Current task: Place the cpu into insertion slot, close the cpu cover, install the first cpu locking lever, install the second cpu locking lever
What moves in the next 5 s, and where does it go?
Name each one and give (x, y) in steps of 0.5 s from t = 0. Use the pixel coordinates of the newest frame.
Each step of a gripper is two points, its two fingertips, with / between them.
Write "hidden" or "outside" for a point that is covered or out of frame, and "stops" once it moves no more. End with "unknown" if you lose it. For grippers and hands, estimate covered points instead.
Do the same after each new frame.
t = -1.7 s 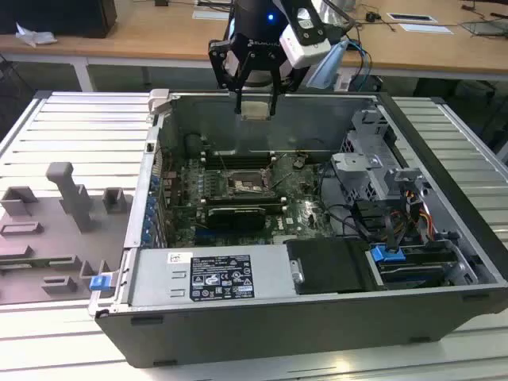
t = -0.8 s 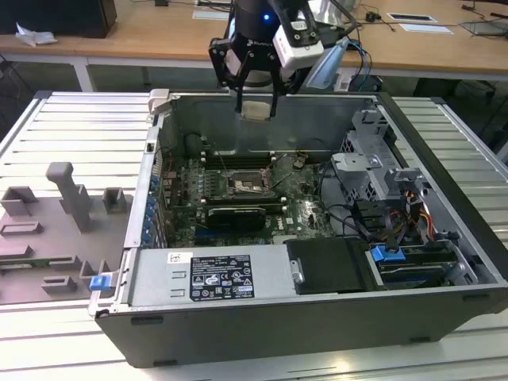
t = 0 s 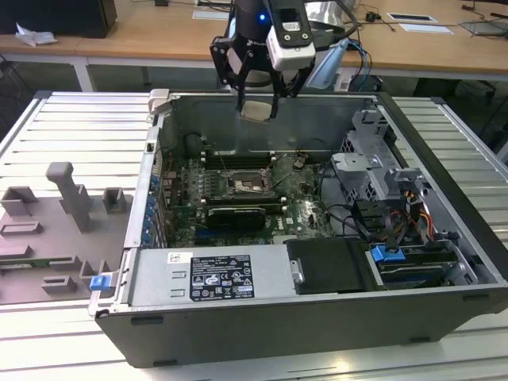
silver square CPU: (256, 111) (256, 112) (256, 112) (257, 113) (257, 114) (258, 115) (258, 117) (259, 121) (259, 122) (259, 124) (259, 127)
gripper: (272, 118)/(244, 112) (272, 119)/(245, 112) (273, 120)/(246, 112) (273, 121)/(248, 112) (273, 123)/(249, 112) (273, 125)/(251, 112) (273, 127)/(252, 114) (273, 132)/(252, 119) (272, 133)/(253, 120) (272, 136)/(255, 121) (271, 139)/(256, 124)

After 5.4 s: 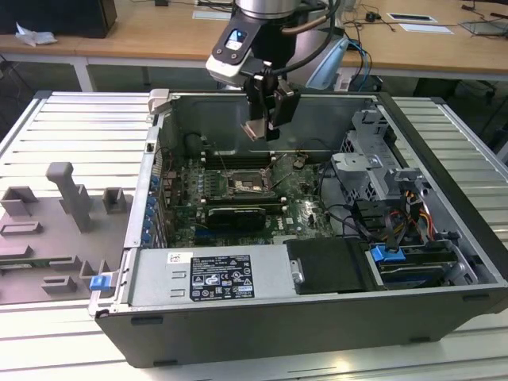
silver square CPU: (259, 129) (259, 133) (259, 136) (259, 139) (260, 142) (260, 142) (259, 145) (258, 148) (256, 150) stops
gripper: (270, 142)/(258, 126) (269, 145)/(259, 129) (267, 150)/(260, 133) (266, 154)/(261, 136) (265, 156)/(261, 138) (265, 156)/(261, 139) (265, 158)/(261, 140) (263, 161)/(258, 144) (262, 163)/(258, 146) stops

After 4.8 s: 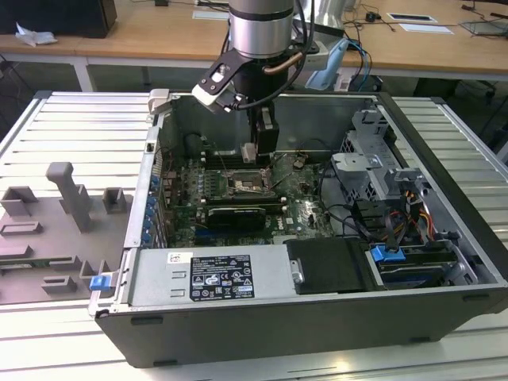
silver square CPU: (256, 152) (255, 155) (255, 158) (254, 161) (254, 164) (252, 168) (250, 173) (249, 175) (248, 177) stops
gripper: (262, 165)/(257, 148) (262, 167)/(257, 150) (262, 169)/(257, 151) (261, 173)/(257, 155) (259, 178)/(255, 160) (258, 183)/(255, 166) (254, 186)/(251, 169) (253, 188)/(250, 171) (252, 188)/(249, 172) stops

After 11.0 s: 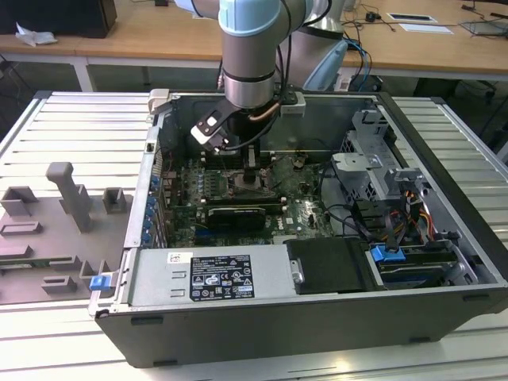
gripper: (250, 182)/(250, 181) (250, 181)/(250, 181) (250, 179)/(250, 179) (250, 178)/(250, 178) (250, 176)/(250, 175) (251, 173)/(250, 173) (251, 171)/(251, 171) (251, 169)/(251, 169) (252, 169)/(252, 169) stops

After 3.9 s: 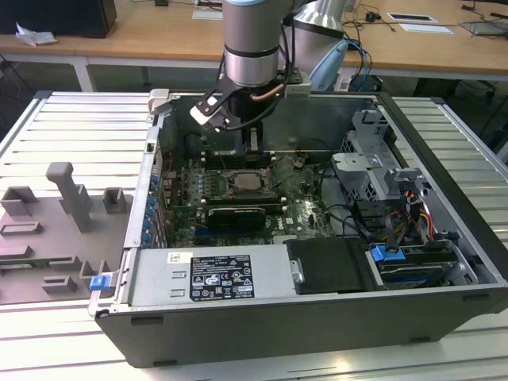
gripper: (252, 169)/(252, 169) (255, 169)/(255, 169) (255, 167)/(255, 167) (255, 163)/(255, 162) (257, 161)/(257, 161) (263, 161)/(263, 161) (270, 161)/(270, 161) (275, 161)/(275, 161) (280, 161)/(280, 161) (284, 161)/(284, 161) (287, 161)/(287, 161)

